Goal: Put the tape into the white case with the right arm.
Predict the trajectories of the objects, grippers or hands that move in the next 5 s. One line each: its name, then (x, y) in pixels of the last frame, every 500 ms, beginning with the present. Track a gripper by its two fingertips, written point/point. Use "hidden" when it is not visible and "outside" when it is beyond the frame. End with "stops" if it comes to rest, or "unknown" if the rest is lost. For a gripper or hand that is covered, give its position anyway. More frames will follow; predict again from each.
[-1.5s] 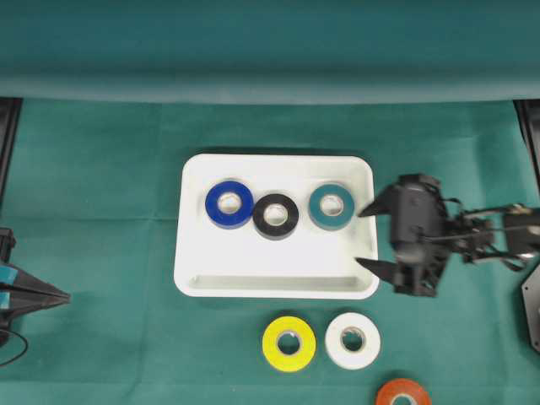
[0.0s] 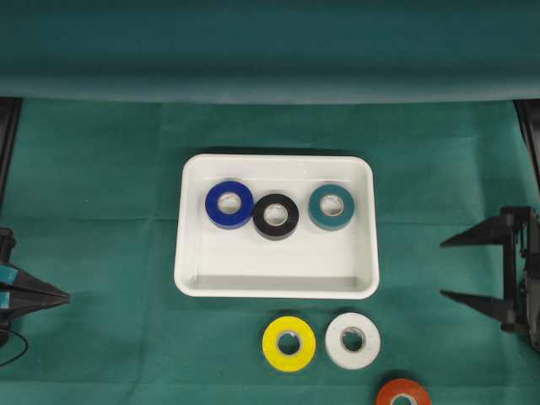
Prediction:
white tape roll: (353, 341) (353, 341) (353, 341) (353, 341) (353, 341) (353, 341) (353, 341) (351, 342) (347, 343) (342, 346) (340, 349)
right gripper: (440, 245)/(440, 292) (438, 270)/(443, 318) (435, 295)/(446, 343) (412, 307)/(424, 353) (370, 326)/(385, 371) (352, 334)/(367, 380) (347, 336)/(361, 377) (343, 341)/(355, 373) (340, 341)/(352, 369) (337, 347)/(348, 372) (336, 354)/(344, 376)

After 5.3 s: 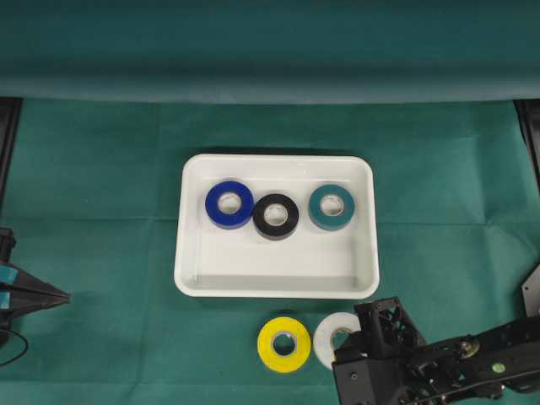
white tape roll: (342, 341) (341, 294) (340, 265) (339, 248) (331, 254) stops
right gripper: (336, 349)/(343, 370) (336, 298)/(339, 321) (335, 268)/(337, 291) (333, 250)/(335, 273) (338, 242)/(339, 280) (353, 239)/(353, 283) (379, 246)/(379, 291) (408, 254)/(408, 300) (436, 263)/(437, 309) (432, 286)/(438, 333) (402, 307)/(411, 354)

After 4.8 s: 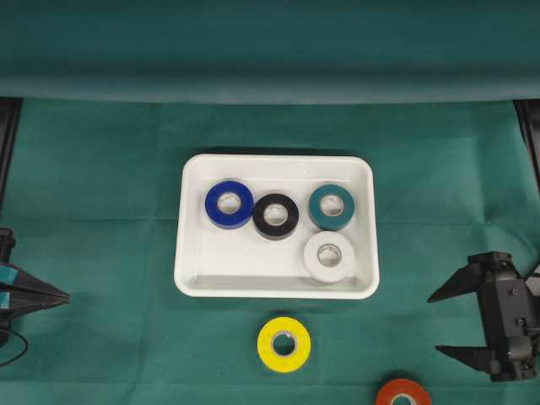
yellow tape roll: (283, 344) (283, 344) (283, 344) (283, 344) (283, 344) (282, 345) (275, 347) (255, 352) (227, 350) (224, 286) (223, 266)
right gripper: (427, 301)/(435, 348) (371, 315)/(379, 361) (314, 329)/(323, 375) (282, 337)/(293, 381) (275, 341)/(285, 379) (273, 344)/(282, 375) (268, 348)/(276, 374) (253, 356)/(260, 380) (222, 353)/(227, 377) (216, 288)/(218, 312) (215, 267)/(217, 292)

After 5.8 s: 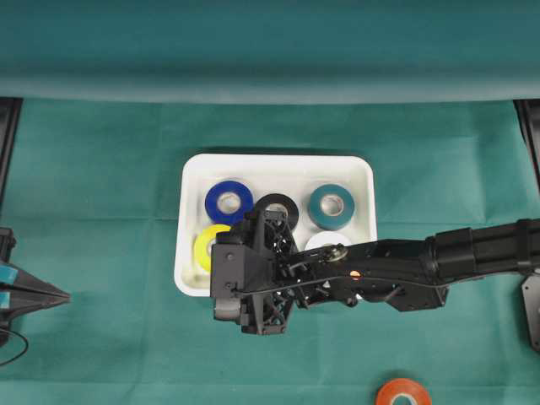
red tape roll: (403, 403) (403, 403) (403, 403) (403, 403) (403, 403) (403, 403) (403, 403) (403, 403) (403, 403) (395, 403) (380, 403)
right gripper: (214, 250)/(216, 276) (280, 255)/(282, 287) (346, 259)/(348, 298) (412, 264)/(413, 310) (424, 275)/(427, 323) (429, 331)/(446, 377) (415, 340)/(432, 386) (377, 361)/(396, 403) (374, 365)/(393, 403) (376, 377)/(389, 403) (367, 382)/(379, 403)

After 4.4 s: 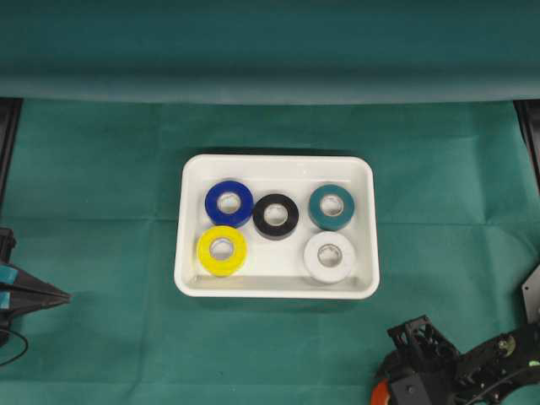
red tape roll: (398, 403) (384, 403) (336, 403) (294, 403) (276, 346) (276, 298) (278, 256) (276, 259) (272, 259) stops
right gripper: (377, 375)/(391, 402) (370, 381)/(382, 403) (323, 389)/(333, 403) (282, 389)/(290, 403) (268, 325)/(271, 345) (269, 274)/(269, 297) (272, 231)/(270, 254) (272, 229)/(269, 260) (278, 220)/(274, 263) (327, 227)/(324, 273) (389, 246)/(388, 291)

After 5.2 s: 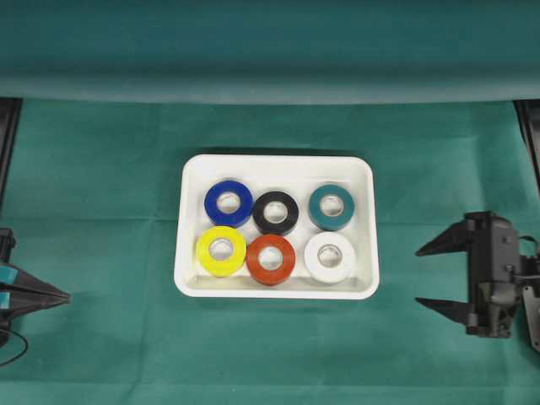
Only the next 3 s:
right gripper: (415, 254)/(415, 299) (440, 253)/(439, 299) (439, 280)/(446, 328) (443, 284)/(451, 333) (452, 282)/(461, 332) stops

